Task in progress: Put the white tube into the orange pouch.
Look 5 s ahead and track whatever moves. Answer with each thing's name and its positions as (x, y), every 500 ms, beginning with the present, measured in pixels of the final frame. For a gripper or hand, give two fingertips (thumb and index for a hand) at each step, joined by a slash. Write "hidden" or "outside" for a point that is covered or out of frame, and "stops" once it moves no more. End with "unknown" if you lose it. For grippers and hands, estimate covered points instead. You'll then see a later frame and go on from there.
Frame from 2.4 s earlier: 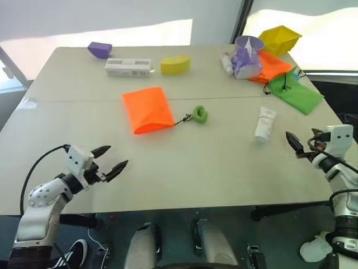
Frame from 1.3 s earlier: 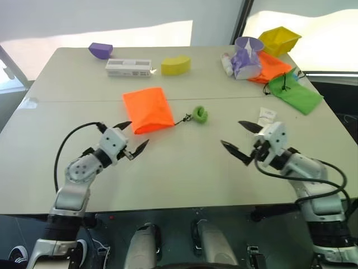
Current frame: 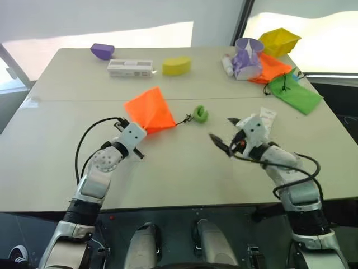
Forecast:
white tube: (265, 124) (265, 124) (265, 124) (257, 123) (196, 138) (174, 146) (173, 147) (167, 141) (152, 130) (143, 125) (141, 124)
orange drawstring pouch: (150, 112) (149, 113) (149, 113) (149, 113) (150, 113) (150, 113) (150, 113) (150, 114) (144, 114) (138, 114) (137, 115)
green ring: (200, 114) (198, 114) (197, 114) (197, 114) (199, 114) (200, 114) (200, 114) (198, 114) (195, 115) (193, 115) (192, 115)
right gripper: (209, 134)/(227, 118) (247, 128)/(268, 123) (248, 133)/(271, 130) (249, 133)/(262, 129) (199, 153)/(208, 145) (180, 163)/(189, 150) (179, 163)/(189, 150) (170, 154)/(180, 143) (155, 145)/(162, 136) (146, 140)/(151, 132) (143, 140)/(149, 131)

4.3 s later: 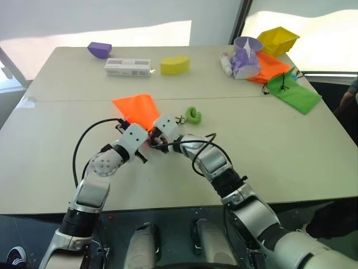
white tube: (144, 125) (142, 124) (140, 123) (138, 123) hidden hidden hidden (138, 132) stops
green ring: (194, 115) (192, 115) (191, 115) (190, 115) (190, 115) (190, 115) (186, 116) (180, 118) stops
left gripper: (144, 129)/(148, 131) (143, 130)/(146, 132) (141, 131)/(144, 133) (140, 133)/(143, 134) (142, 133)/(145, 136) (142, 130)/(145, 133) (141, 131)/(144, 134) (140, 135)/(143, 138) (139, 136)/(142, 140) (136, 137)/(138, 140) (136, 137)/(138, 140)
right gripper: (147, 140)/(152, 132) (144, 140)/(150, 131) (141, 140)/(148, 131) (140, 140)/(147, 130) (141, 137)/(148, 128) (140, 137)/(147, 127) (134, 145)/(144, 130) (137, 155)/(149, 134) (157, 142)/(169, 125) (173, 117)/(184, 110) (177, 120)/(184, 114)
human hand: (346, 104)/(341, 107) (348, 104)/(343, 107) (350, 103)/(345, 107) (351, 103)/(346, 107) (353, 110)/(348, 114) outside outside (355, 112)/(352, 116) (356, 115)/(354, 119) (354, 109)/(350, 113) (355, 110)/(351, 114)

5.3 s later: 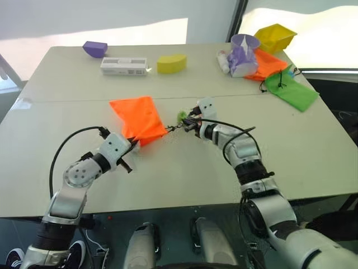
white tube: (136, 131) (138, 138) (143, 139) (143, 139) (144, 139) (145, 138) stops
orange drawstring pouch: (138, 119) (140, 127) (142, 128) (143, 129) (145, 129) (147, 128) (145, 128) stops
green ring: (186, 119) (199, 135) (201, 137) (200, 135) (201, 137) (197, 133) (196, 131) (196, 131) (198, 129) (206, 119) (217, 112)
left gripper: (135, 137)/(138, 140) (130, 143)/(134, 146) (133, 145)/(141, 156) (161, 125)/(167, 136) (176, 135)/(181, 148) (165, 125)/(168, 137) (182, 136)/(182, 149) (184, 141)/(183, 150) (182, 141)/(181, 145) (172, 142)/(171, 146) (162, 142)/(162, 147)
right gripper: (182, 120)/(187, 116) (196, 134)/(200, 131) (197, 136)/(201, 132) (196, 134)/(200, 131) (197, 136)/(201, 132) (193, 132)/(198, 129) (193, 129)/(199, 126) (194, 129)/(199, 126) (196, 127)/(201, 124) (208, 116)/(212, 113) (222, 109)/(226, 106)
human hand: outside (350, 103)/(345, 107) (354, 112)/(350, 116) (357, 122)/(356, 126) (342, 106)/(336, 110) (333, 92)/(327, 95) (334, 101)/(328, 105) (350, 109)/(344, 113) (346, 108)/(340, 112) (341, 106)/(335, 109) (340, 106)/(335, 109)

